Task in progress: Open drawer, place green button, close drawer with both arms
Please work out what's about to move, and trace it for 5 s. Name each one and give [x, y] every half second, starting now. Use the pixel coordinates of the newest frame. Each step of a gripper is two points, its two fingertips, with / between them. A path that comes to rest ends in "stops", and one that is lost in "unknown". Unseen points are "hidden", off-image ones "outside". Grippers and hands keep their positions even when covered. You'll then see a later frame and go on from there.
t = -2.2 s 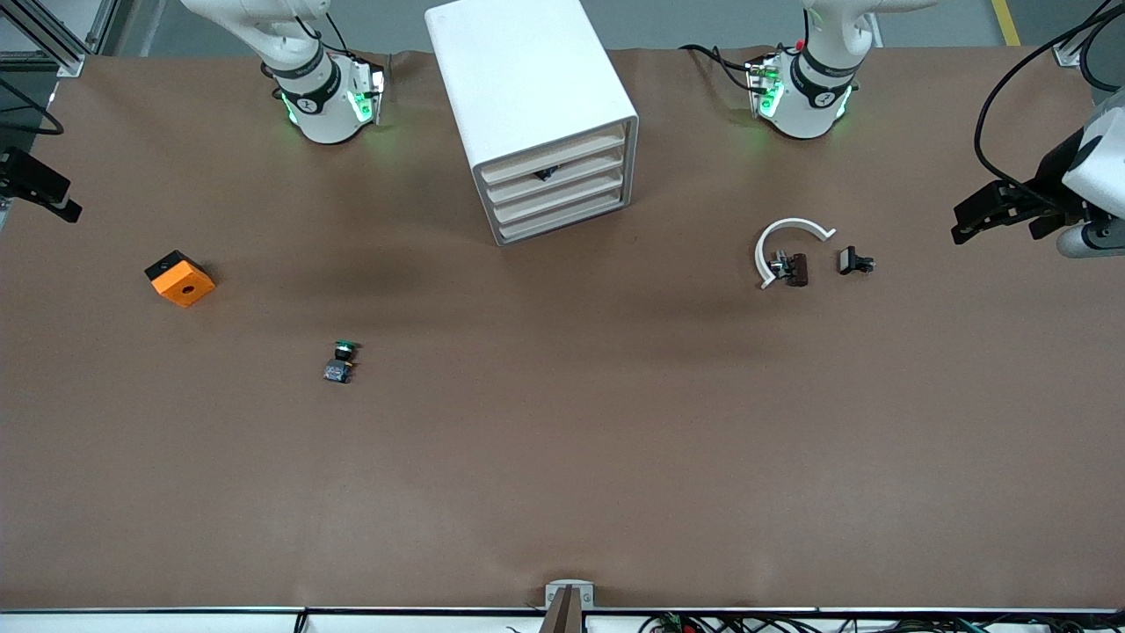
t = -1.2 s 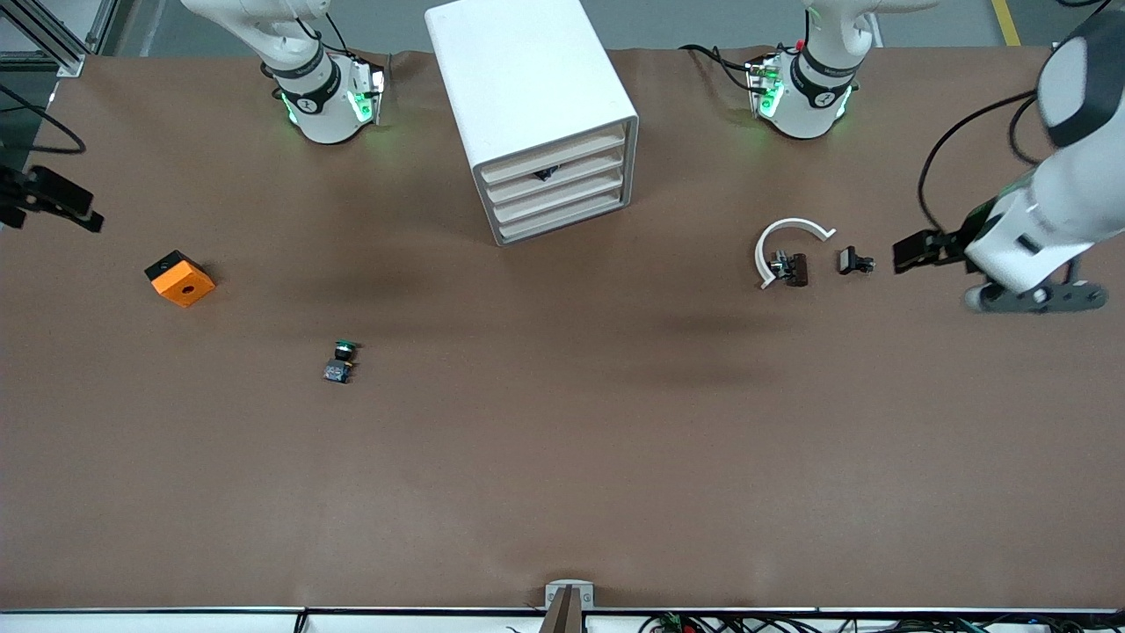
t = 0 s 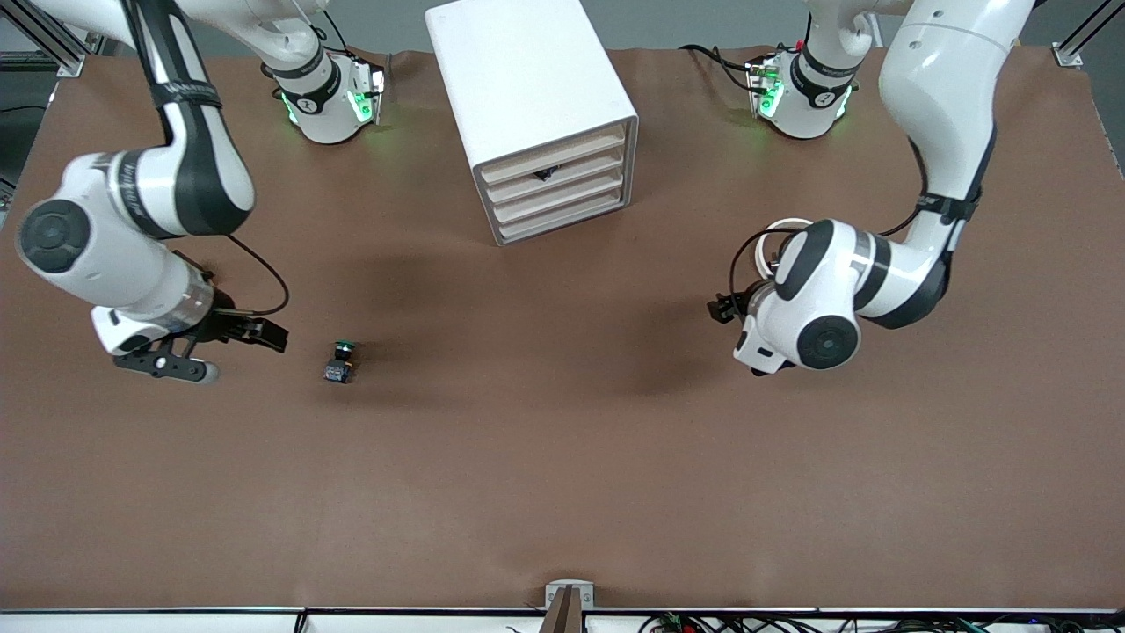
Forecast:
green button: [341, 362] [341, 362] [341, 362] [341, 362] [339, 360] [352, 329] [365, 298] [386, 272] [437, 262] [488, 252] [553, 247]
white drawer: [541, 149] [541, 149] [541, 149] [541, 149] [541, 149] [541, 149] [541, 149] [544, 157] [555, 188] [565, 219] [572, 240]
robot's left gripper: [720, 298]/[767, 280] [683, 300]/[711, 261] [654, 283]/[666, 240] [623, 247]/[630, 209] [600, 219]/[607, 183] [595, 210]/[600, 179] [586, 189]/[590, 171] [587, 179]/[588, 175] [593, 197]/[593, 193] [610, 252]/[610, 246] [615, 276]/[615, 269]
robot's right gripper: [227, 337]/[279, 347] [285, 353]/[328, 367] [315, 358]/[355, 372] [320, 361]/[352, 371] [328, 361]/[345, 367] [330, 347]/[349, 355] [386, 330]/[404, 342] [371, 262]/[387, 280] [441, 247]/[456, 265] [483, 243]/[498, 261] [541, 241]/[555, 257]

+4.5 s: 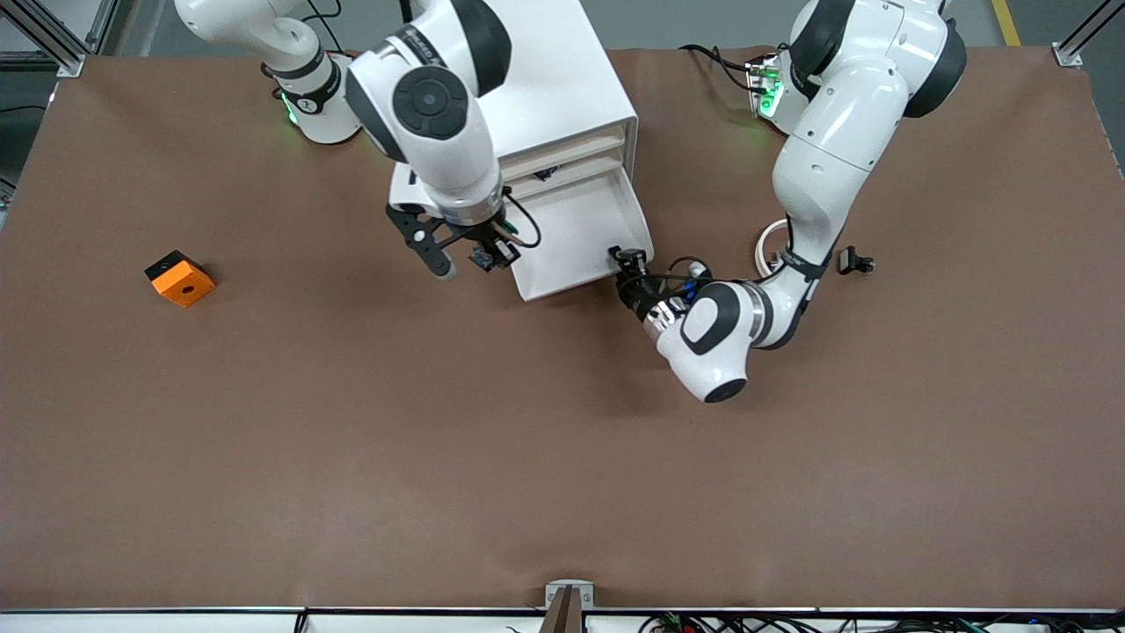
green button: [492, 251] [558, 247] [580, 251] [580, 260] [581, 269] [580, 280] [580, 285] [578, 283] [578, 283] hidden hidden
white drawer: [566, 222] [573, 241] [575, 248] [575, 249] [575, 250] [575, 250] [575, 250] [575, 250] [575, 250] [569, 232] [562, 207]
robot's left gripper: [611, 255]/[611, 250] [615, 276]/[615, 269] [613, 289]/[613, 262] [616, 306]/[617, 268] [623, 323]/[633, 277] [649, 343]/[680, 303] [636, 377]/[671, 345] [619, 370]/[658, 344] [612, 362]/[651, 336] [596, 339]/[634, 315] [569, 298]/[608, 275]
robot's right gripper: [487, 243]/[502, 260] [545, 241]/[558, 257] [567, 248]/[579, 263] [568, 256]/[580, 272] [566, 266]/[578, 281] [569, 276]/[579, 292] [568, 273]/[584, 298] [549, 265]/[576, 304] [490, 271]/[535, 303] [365, 295]/[425, 314] [183, 315]/[252, 314]

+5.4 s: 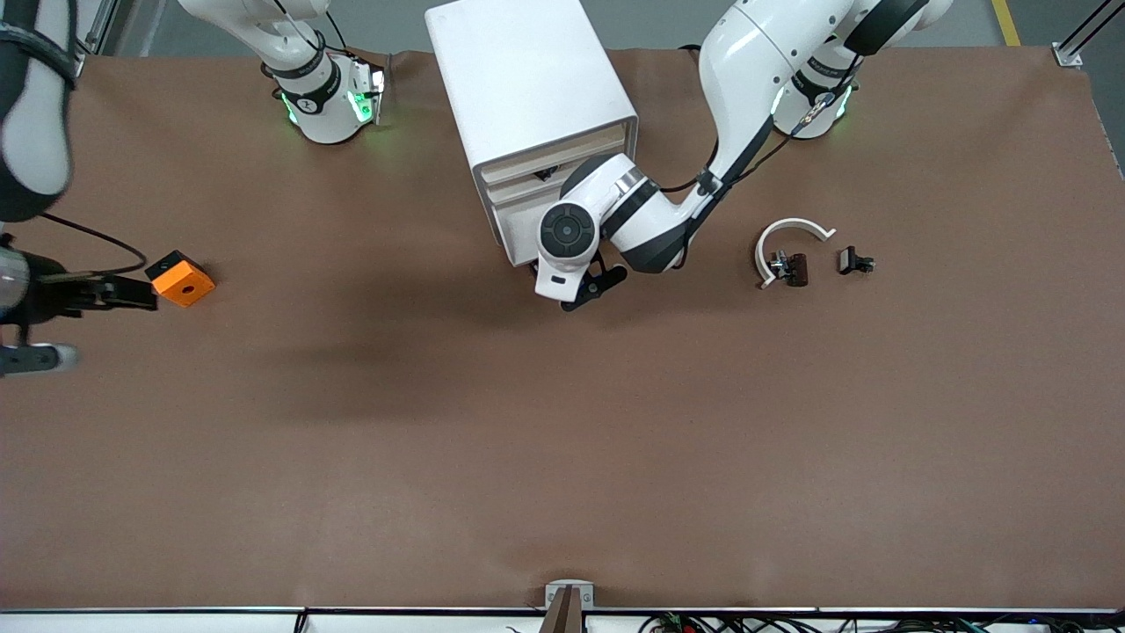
white drawer: [556, 188] [550, 173] [544, 156] stops
robot's left gripper: [547, 266]/[586, 242] [537, 247]/[574, 223] [528, 225]/[564, 199] [524, 216]/[560, 190] [523, 211]/[560, 186] [542, 261]/[581, 233] [628, 333]/[671, 305] [776, 324]/[828, 302] [896, 242]/[959, 241] [924, 202]/[989, 202] [949, 196]/[1018, 197]
robot's right gripper: [85, 310]/[155, 303] [42, 288]/[116, 283] [25, 285]/[102, 281] [18, 247]/[91, 250] [38, 227]/[109, 230] [32, 217]/[104, 219] [36, 213]/[106, 219] [38, 211]/[106, 219] [43, 206]/[111, 213] [36, 211]/[106, 218] [33, 214]/[102, 221]

